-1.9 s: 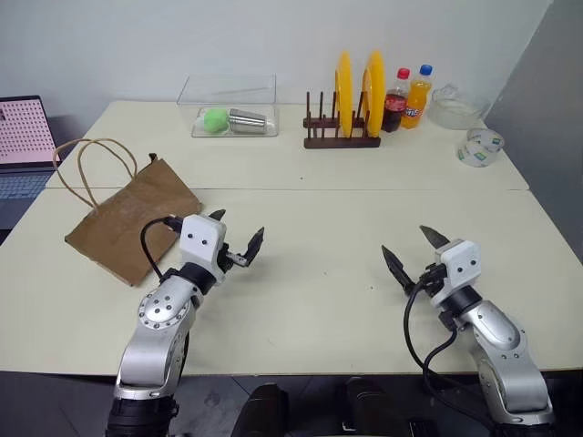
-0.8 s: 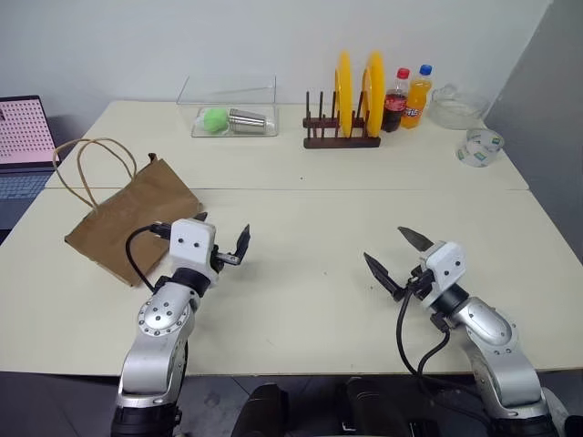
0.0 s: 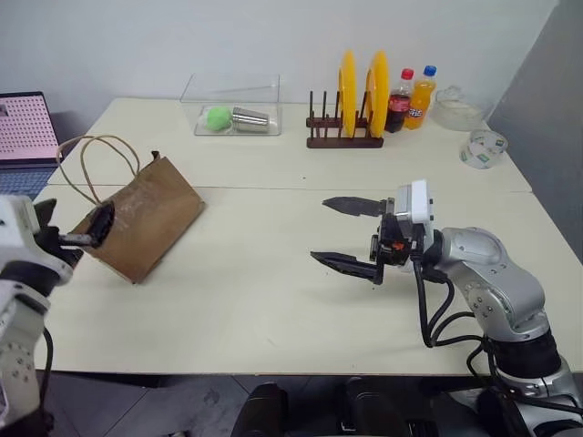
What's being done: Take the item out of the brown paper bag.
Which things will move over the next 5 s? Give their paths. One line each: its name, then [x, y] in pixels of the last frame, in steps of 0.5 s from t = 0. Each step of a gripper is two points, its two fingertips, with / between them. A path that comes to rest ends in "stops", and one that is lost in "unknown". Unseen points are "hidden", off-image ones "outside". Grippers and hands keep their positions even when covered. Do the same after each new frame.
brown paper bag: [136, 218] [134, 218] [133, 217] [161, 203] [233, 182] [284, 184] [309, 191] [307, 188] [304, 183] [300, 182] [296, 184]
left gripper: [56, 198]/[112, 202] [71, 159]/[115, 163] [95, 146]/[106, 149] [152, 117]/[155, 121] [237, 94]/[240, 99] [303, 101]/[305, 105] [343, 112]/[344, 117] [334, 112]/[335, 117] [326, 110]/[328, 115] [310, 107]/[316, 132] [273, 116]/[287, 149]
right gripper: [322, 202]/[310, 253] [318, 200]/[307, 252] [321, 200]/[309, 251] [339, 210]/[325, 259] [366, 211]/[343, 254] [384, 221]/[354, 259] [394, 229]/[361, 265] [393, 230]/[358, 263] [388, 225]/[353, 260] [382, 221]/[348, 257] [375, 212]/[344, 249]

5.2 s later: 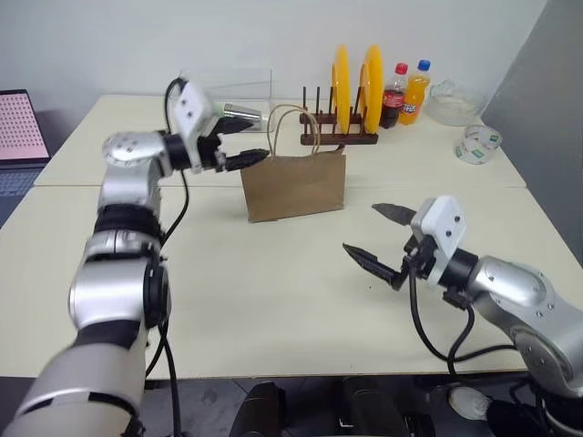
brown paper bag: [295, 185] [297, 184] [296, 186] [298, 198] [306, 220] [309, 233] [309, 233] [309, 234] [308, 240] [307, 246] [307, 247]
left gripper: [254, 123]/[271, 152] [231, 211]/[263, 230] [227, 232]/[261, 249] [232, 243]/[264, 267] [233, 240]/[261, 276] [243, 238]/[261, 281] [281, 254]/[283, 300] [310, 270]/[305, 313] [306, 283]/[301, 309] [302, 296]/[298, 305] [302, 296]/[295, 315]
right gripper: [372, 206]/[343, 243] [343, 145]/[328, 172] [316, 130]/[314, 151] [305, 141]/[308, 151] [314, 190]/[316, 204] [332, 238]/[330, 269] [371, 284]/[359, 330] [377, 283]/[361, 327] [374, 285]/[359, 330] [372, 287]/[357, 334] [370, 292]/[356, 340]

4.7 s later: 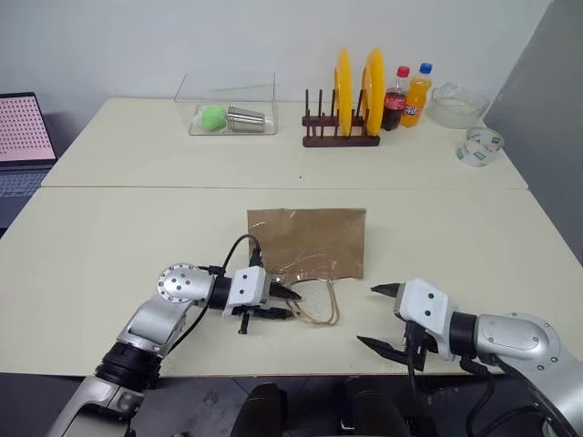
brown paper bag: [307, 247] [307, 247] [307, 247] [307, 244] [308, 240] [309, 236] [311, 230] [311, 220] stops
left gripper: [302, 298]/[294, 314] [302, 296]/[296, 316] [302, 294]/[298, 317] [307, 281]/[303, 299] [310, 264]/[309, 275] [314, 246]/[315, 251] [316, 229]/[316, 233] [312, 175]/[312, 178] [301, 133]/[303, 136] [309, 122]/[311, 126] [317, 130]/[319, 134]
right gripper: [371, 290]/[356, 337] [370, 294]/[357, 342] [369, 299]/[357, 348] [360, 299]/[352, 348] [344, 297]/[342, 347] [328, 296]/[333, 346] [323, 301]/[326, 317] [326, 303]/[328, 308] [328, 305]/[329, 307] [327, 300]/[329, 309] [318, 259]/[314, 282]

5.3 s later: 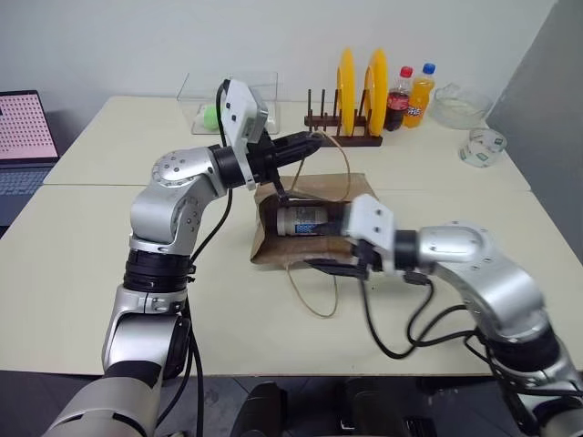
white jar with blue label: [302, 221] [303, 223] [304, 226] [294, 224] [321, 158] [385, 99] [443, 204] [437, 225] hidden hidden hidden
left gripper: [321, 137]/[322, 141] [320, 136]/[322, 140] [320, 135]/[322, 139] [311, 135]/[313, 139] [305, 138]/[306, 142] [306, 139]/[308, 144] [306, 139]/[308, 144] [303, 138]/[307, 145] [289, 131]/[300, 151] [274, 124]/[294, 156] [256, 117]/[281, 155]
right gripper: [312, 229]/[303, 261] [288, 216]/[284, 246] [293, 215]/[291, 244] [290, 213]/[289, 241] [335, 144]/[316, 185] [410, 85]/[375, 135] [445, 194]/[437, 220] [435, 212]/[427, 247] [413, 215]/[396, 250] [390, 218]/[364, 254] [382, 224]/[353, 259]

